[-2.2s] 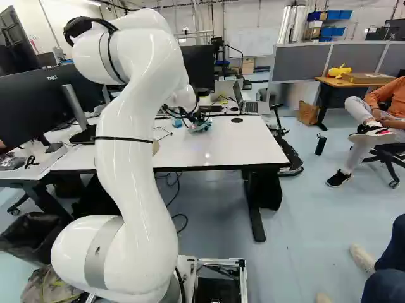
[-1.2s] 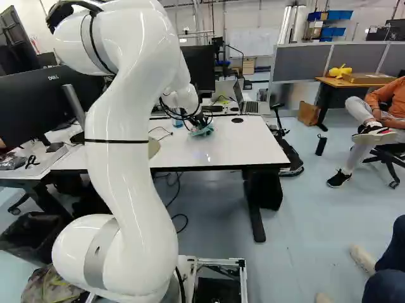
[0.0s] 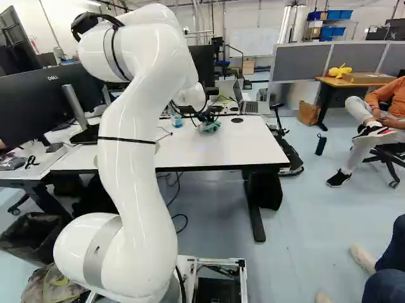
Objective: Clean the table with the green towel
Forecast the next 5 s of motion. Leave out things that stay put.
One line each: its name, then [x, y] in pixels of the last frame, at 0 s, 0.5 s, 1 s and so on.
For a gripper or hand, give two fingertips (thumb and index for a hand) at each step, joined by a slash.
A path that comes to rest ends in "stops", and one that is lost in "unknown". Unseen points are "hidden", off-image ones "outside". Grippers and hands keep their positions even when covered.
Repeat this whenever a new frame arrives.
green towel: [209, 127] [205, 126] [199, 129] [197, 129] [194, 129] [195, 128] [196, 126] [201, 121] [201, 116] [202, 117] [202, 121]
hand of person with game controller on the left: outside outside outside outside outside outside [389, 212]/[385, 217] [388, 199]/[369, 205] [389, 199]/[369, 207] [391, 201]/[369, 208] [391, 200]/[367, 205]
hand of person with game controller on the right: outside outside outside outside outside outside [399, 201]/[392, 206] [384, 193]/[376, 196] stops
robot's right gripper: [210, 125]/[213, 125] [207, 123]/[210, 123] [201, 128]/[204, 128] [196, 129]/[200, 129] [196, 129]/[200, 129] [196, 129]/[200, 129] [198, 127]/[202, 127] [202, 120]/[205, 120] [202, 114]/[206, 114] [202, 115]/[206, 115] [202, 118]/[206, 118]

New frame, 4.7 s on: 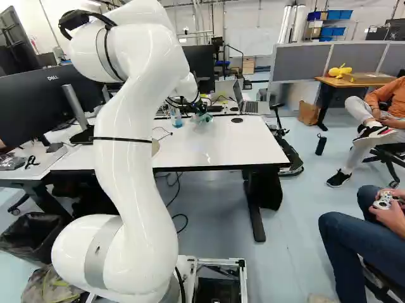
green towel: [202, 119] [202, 122] [202, 124] [202, 125] [202, 126] [202, 126] [202, 125] [202, 124] [196, 124] [195, 127] [202, 126]
robot's right gripper: [202, 116]/[206, 116] [203, 120]/[206, 120] [203, 121]/[206, 121] [202, 124]/[206, 124] [202, 125]/[206, 125] [202, 125]/[206, 125] [203, 124]/[206, 124] [203, 122]/[206, 122] [196, 123]/[199, 123] [196, 126]/[199, 126] [203, 126]/[206, 126]

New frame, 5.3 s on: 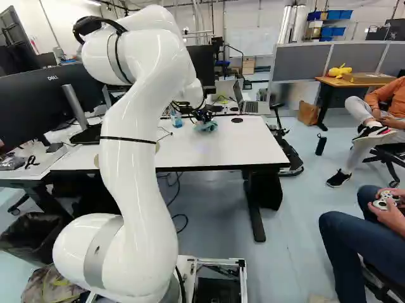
green towel: [206, 126] [206, 124] [201, 123] [200, 125] [203, 126] [205, 126] [198, 125] [191, 125] [188, 126] [189, 129] [196, 130]
hand of person with game controller on the left: [389, 199]/[369, 204] [387, 201]/[369, 203] [394, 202]/[369, 203] [396, 202]/[369, 203] [395, 202]/[369, 204] [394, 205]/[369, 208] [396, 211]/[370, 214] [398, 217]/[371, 220] [399, 219]/[371, 222] [401, 224]/[376, 224] [404, 231]/[389, 228]
hand of person with game controller on the right: [387, 193]/[376, 196] [388, 193]/[376, 197] [388, 193]/[376, 197] [387, 193]/[376, 197] [387, 193]/[376, 198] [386, 196]/[376, 200] [389, 202]/[375, 203] [391, 208]/[374, 207] [391, 210]/[372, 209] [392, 208]/[376, 210] [398, 208]/[389, 214]
robot's right gripper: [207, 125]/[211, 125] [207, 122]/[210, 122] [202, 121]/[205, 121] [200, 124]/[203, 124] [206, 125]/[209, 125] [207, 123]/[211, 123] [203, 122]/[206, 122] [195, 125]/[199, 125] [190, 128]/[194, 127] [191, 130]/[195, 130] [198, 130]/[203, 130]

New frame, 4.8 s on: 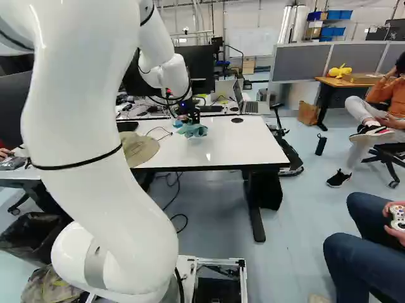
green towel: [192, 130] [202, 129] [211, 130] [221, 131] [231, 130] [242, 129] [250, 127] [252, 126] [250, 132] [249, 139] [249, 140]
hand of person with game controller on the left: [404, 233]/[385, 227] [404, 229]/[396, 231] outside outside outside outside outside outside outside outside outside
hand of person with game controller on the right: [395, 206]/[383, 212] [404, 211]/[397, 216] outside outside outside outside outside outside outside outside outside
robot's right gripper: [195, 131]/[199, 131] [204, 130]/[208, 130] [213, 131]/[218, 131] [223, 131]/[228, 132] [234, 131]/[238, 132] [244, 130]/[249, 131] [253, 128]/[257, 128] [255, 126]/[259, 127] [250, 125]/[263, 127] [244, 122]/[270, 127] [243, 122]/[268, 127]

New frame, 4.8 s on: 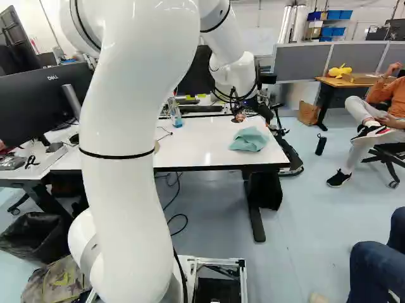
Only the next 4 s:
robot's right gripper: [244, 122]/[269, 127] [240, 122]/[265, 127] [232, 123]/[257, 127] [220, 125]/[245, 128] [204, 129]/[229, 131] [190, 135]/[216, 136] [181, 140]/[208, 141] [175, 144]/[203, 144] [173, 145]/[201, 145]

